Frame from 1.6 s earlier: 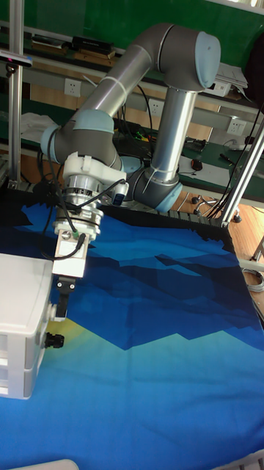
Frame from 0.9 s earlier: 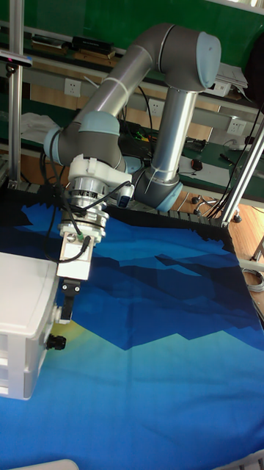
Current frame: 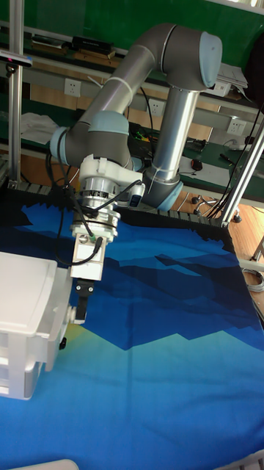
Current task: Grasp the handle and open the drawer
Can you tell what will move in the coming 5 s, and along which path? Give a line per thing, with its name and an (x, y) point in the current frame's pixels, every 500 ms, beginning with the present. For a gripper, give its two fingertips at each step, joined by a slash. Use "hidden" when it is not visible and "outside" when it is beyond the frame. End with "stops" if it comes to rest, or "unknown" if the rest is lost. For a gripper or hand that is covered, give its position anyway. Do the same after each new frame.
white plastic drawer with white knob: (41, 319) (46, 317) (52, 316) (53, 315) (51, 314) (48, 314) (46, 313) (43, 312) (42, 313) (41, 313) (44, 317)
white plastic drawer cabinet: (21, 323) (24, 321) (27, 320) (28, 319) (28, 319) (28, 319) (28, 319) (28, 319) (27, 320) stops
black two-finger gripper: (80, 319)/(82, 311) (87, 319)/(89, 310) (95, 318)/(97, 309) (97, 317)/(99, 308) (94, 317)/(95, 308) (91, 317)/(92, 308) (87, 316)/(89, 307) (84, 315)/(86, 307) (82, 316)/(84, 307) (80, 317)/(83, 308) (84, 322)/(87, 313)

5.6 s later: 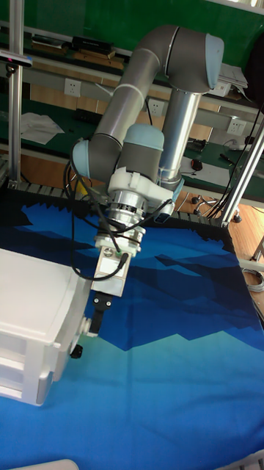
white plastic drawer with white knob: (52, 323) (64, 325) (75, 327) (83, 328) (89, 329) (95, 329) (100, 329) (102, 327) (105, 326) stops
white plastic drawer cabinet: (30, 323) (29, 323) (30, 324) (33, 324) (34, 324) (35, 324) (36, 324) (37, 324) stops
black two-finger gripper: (94, 332)/(96, 323) (111, 333)/(112, 324) (126, 334)/(127, 325) (136, 335)/(137, 325) (145, 335)/(145, 325) (154, 335)/(154, 325) (161, 334)/(161, 325) (162, 333)/(162, 324) (164, 331)/(163, 322) stops

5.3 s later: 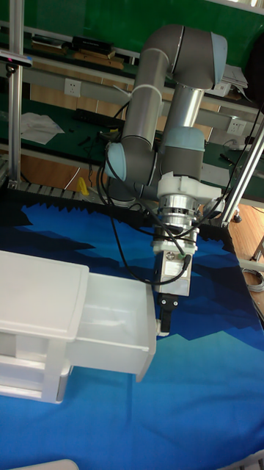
white plastic drawer with white knob: (106, 327) (107, 326) (99, 321) (95, 318) (94, 316) (96, 315) (98, 314) (99, 313) (101, 312) (102, 311) (100, 309)
white plastic drawer cabinet: (38, 324) (39, 323) (34, 322) (32, 321) (31, 318) (31, 317) (32, 316) (32, 314) (33, 312) (33, 310) (32, 307)
black two-finger gripper: (165, 332)/(164, 323) (164, 331)/(163, 322) (154, 327)/(153, 318) (149, 324)/(149, 315) (147, 323)/(147, 314) (149, 322)/(149, 314) (151, 322)/(151, 313) (153, 322)/(153, 313) (154, 322)/(154, 313) (155, 321)/(155, 312) (153, 320)/(153, 311)

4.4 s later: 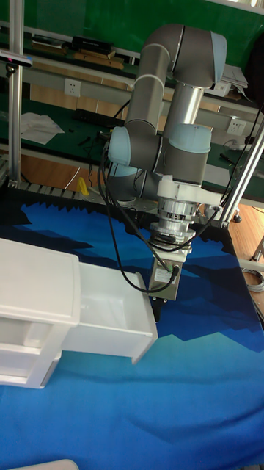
white plastic drawer with white knob: (102, 311) (101, 309) (99, 307) (98, 304) (97, 303) (91, 298) (82, 292) stops
white plastic drawer cabinet: (33, 310) (32, 308) (32, 304) (31, 301) (31, 298) (27, 300) (21, 304) stops
black two-finger gripper: (156, 321)/(156, 313) (153, 320)/(153, 311) (151, 318)/(152, 310) (150, 317)/(150, 309) (149, 316)/(149, 308) (149, 317)/(149, 312) (147, 320)/(147, 317) (146, 321)/(147, 318) (147, 320)/(147, 317) (147, 319)/(148, 316) (146, 307)/(147, 305)

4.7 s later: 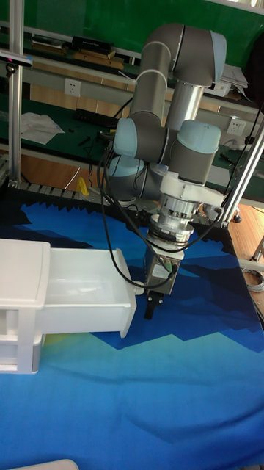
black two-finger gripper: (148, 319)/(148, 316) (145, 300)/(146, 297) (143, 280)/(144, 278) (142, 264)/(144, 262) (146, 261)/(148, 260) (150, 257)/(153, 257) (151, 255)/(156, 256) (145, 257)/(149, 258) (147, 260)/(151, 261) (149, 264)/(153, 265) (149, 273)/(153, 274)

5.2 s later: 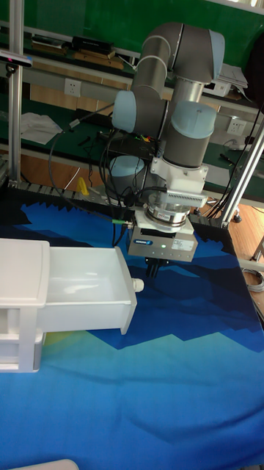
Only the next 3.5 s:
black two-finger gripper: (148, 277)/(153, 278) (150, 276)/(154, 277) (151, 275)/(156, 275) (153, 281)/(158, 282) (151, 276)/(156, 277) (149, 272)/(153, 272) stops

